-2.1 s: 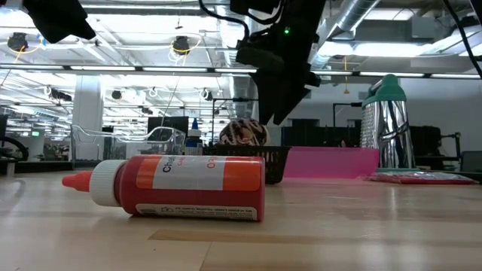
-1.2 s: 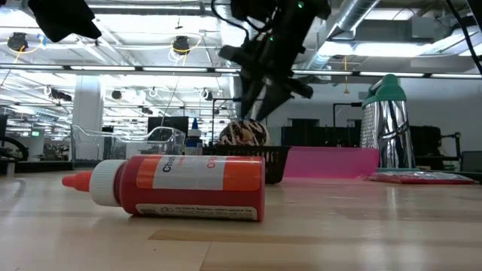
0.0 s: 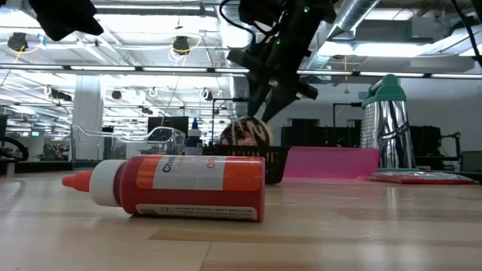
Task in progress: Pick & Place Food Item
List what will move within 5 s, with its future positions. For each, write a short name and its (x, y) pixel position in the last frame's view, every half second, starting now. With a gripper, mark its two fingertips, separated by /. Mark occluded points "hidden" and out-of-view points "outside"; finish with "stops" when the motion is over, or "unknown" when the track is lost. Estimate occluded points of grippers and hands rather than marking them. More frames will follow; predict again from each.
striped toy pumpkin: (246, 139) (255, 148) stops
pink food coloring bottle: hidden hidden hidden hidden hidden hidden (154, 109) (148, 79) (154, 117) (150, 132) (145, 138)
robot's left gripper: (101, 30)/(94, 13) (101, 30)/(94, 13) (106, 56)/(104, 43) (171, 124)/(184, 113) (160, 177)/(190, 166) (167, 176)/(178, 172) (150, 90)/(159, 85) (150, 71)/(157, 69) (157, 110)/(165, 110) (141, 122)/(149, 121) (140, 121)/(147, 120)
robot's right gripper: (249, 117)/(261, 122) (250, 116)/(262, 120) (292, 72)/(304, 78) (349, 31)/(362, 40) (376, 10)/(390, 21) outside/(389, 12) outside/(383, 9) (360, 6)/(374, 17) stops

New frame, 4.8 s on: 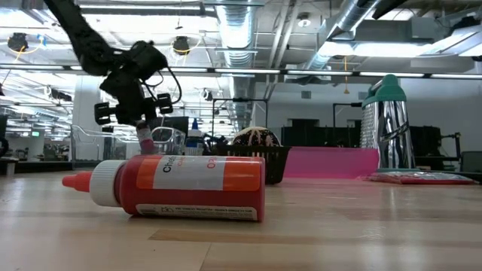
blue food coloring bottle: (194, 148) (194, 148) (194, 148) (194, 148) (194, 148) (194, 148) (196, 141) (177, 107) (154, 109) (161, 133) (164, 145)
robot's left gripper: (139, 123)/(147, 122) (141, 123)/(151, 122) (155, 116)/(167, 114) (195, 100)/(199, 96) (193, 116)/(198, 112) (196, 132)/(202, 131) (197, 138)/(200, 137) (193, 83)/(196, 80) (141, 87)/(148, 86) (160, 120)/(167, 120) (166, 135)/(172, 135)
robot's right gripper: (359, 9)/(372, 19) (359, 9)/(372, 19) (361, 6)/(374, 17) (360, 5)/(372, 16) (359, 5)/(371, 16) (360, 4)/(372, 15) (361, 4)/(373, 15) (360, 4)/(372, 15) (354, 8)/(366, 18) (349, 12)/(362, 20) (349, 10)/(361, 20)

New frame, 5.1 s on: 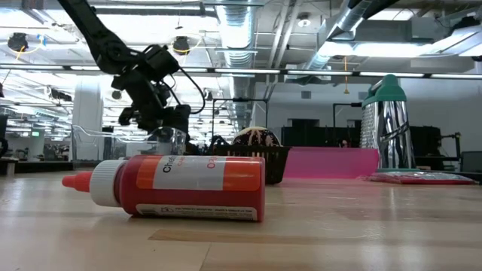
red food coloring bottle: (175, 187) (175, 187) (175, 187) (175, 187) (182, 187) (196, 188) (220, 189) (214, 163) (151, 92) (141, 96) (119, 128)
robot's left gripper: (164, 136)/(171, 135) (165, 125)/(181, 124) (146, 86)/(138, 70) (98, 102)/(52, 85) (144, 163)/(94, 157) (144, 188)/(87, 187) (185, 205)/(134, 212) (196, 161)/(182, 156) (112, 84)/(110, 82) (128, 87)/(128, 88) (110, 116)/(110, 116)
robot's right gripper: (349, 10)/(361, 19) (350, 6)/(362, 16) outside/(359, 8) outside outside outside outside outside outside outside outside

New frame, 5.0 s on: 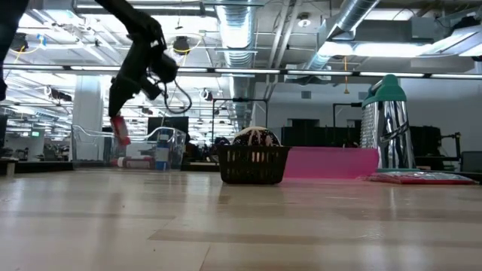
red food coloring bottle: (119, 128) (111, 145) (118, 149) (116, 150) stops
robot's left gripper: (110, 116)/(110, 116) (102, 130)/(103, 130) (111, 130)/(114, 132) (138, 79)/(144, 75) (150, 21)/(148, 7) (159, 5)/outside outside outside outside outside (141, 32)/(135, 19)

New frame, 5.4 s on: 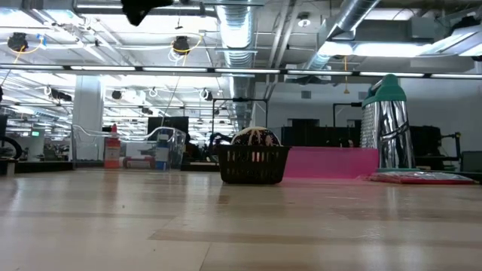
blue food coloring bottle: (156, 156) (156, 156) (156, 156) (156, 156) (156, 156) (156, 156) (155, 153) (154, 127) (139, 137) (124, 146) (121, 148)
robot's left gripper: (172, 2)/outside outside outside outside (155, 84)/(162, 82) (150, 133)/(158, 130) (148, 145)/(159, 142) (152, 119)/(163, 114) (140, 126)/(153, 122) (150, 112)/(163, 106) (173, 46)/(176, 27)
robot's right gripper: outside outside outside outside outside/(260, 5) outside/(313, 10) outside/(369, 2) outside/(452, 11) outside outside outside

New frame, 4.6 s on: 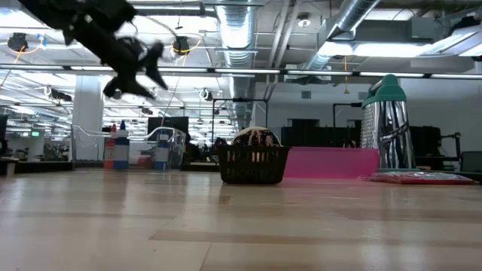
blue food coloring bottle: hidden hidden hidden hidden hidden hidden (411, 59) (255, 3) (230, 9) (219, 5) (217, 2)
robot's left gripper: (156, 99)/(168, 91) (176, 41)/(179, 22) (188, 35)/(190, 14) (188, 34)/(190, 14) (189, 31)/(190, 12) (189, 29)/(190, 9) (185, 33)/(184, 11) (187, 12)/outside (225, 7)/outside (233, 8)/outside (232, 6)/outside
robot's right gripper: outside outside outside outside outside outside (438, 21)/(448, 33) outside outside/(252, 2) outside outside

